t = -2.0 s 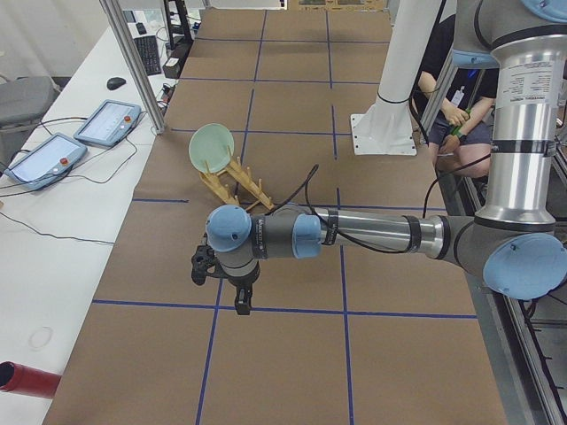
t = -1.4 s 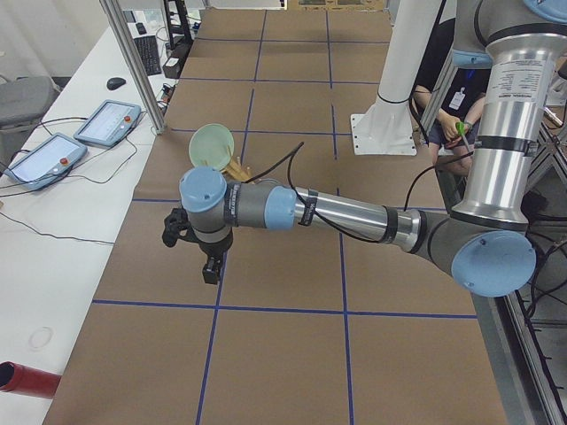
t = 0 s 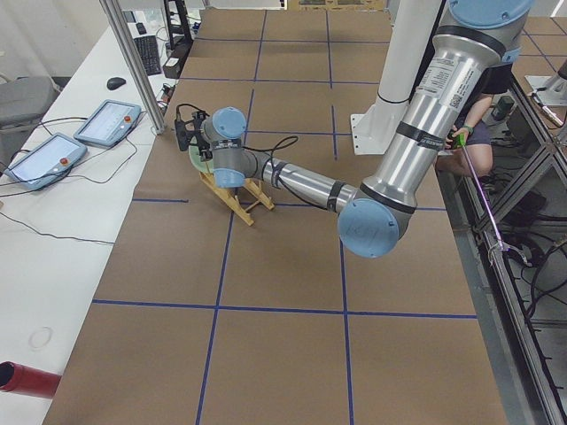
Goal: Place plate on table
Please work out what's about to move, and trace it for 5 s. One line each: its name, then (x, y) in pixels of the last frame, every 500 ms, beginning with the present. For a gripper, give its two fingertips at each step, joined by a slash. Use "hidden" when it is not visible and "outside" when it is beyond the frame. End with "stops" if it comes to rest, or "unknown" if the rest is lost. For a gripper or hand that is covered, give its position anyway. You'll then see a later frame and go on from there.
pale green plate: (212, 148) (212, 148) (212, 148) (212, 148) (212, 147) (212, 147) (212, 144) (210, 137) (208, 124) (221, 123) (249, 130)
black robot gripper: (205, 161)/(208, 158) (210, 154)/(214, 150) (216, 147)/(220, 143) (219, 143)/(223, 140) (219, 143)/(223, 140) (219, 141)/(223, 139) (220, 140)/(222, 139) (217, 132)/(220, 131) (212, 116)/(215, 114) (225, 111)/(228, 109) (253, 117)/(255, 115)

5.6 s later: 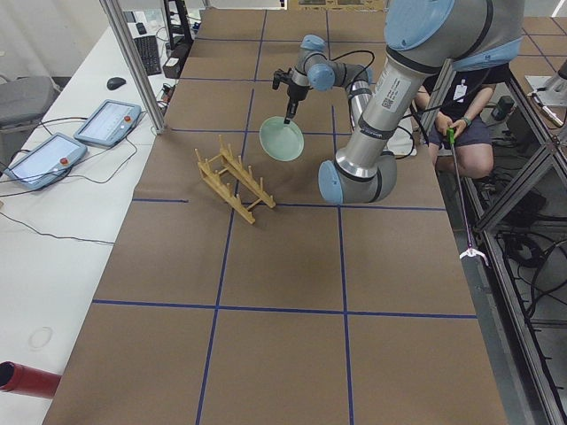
pale green plate: (282, 139) (281, 154) (276, 159) stops
black robot gripper: (286, 123)/(288, 121) (289, 143)/(291, 141) (288, 142)/(290, 140) (279, 128)/(281, 125) (263, 146)/(264, 144) (244, 215)/(246, 213) (226, 285)/(227, 281) (227, 311)/(228, 307) (235, 322)/(236, 318) (243, 332)/(244, 328) (243, 332)/(244, 328)

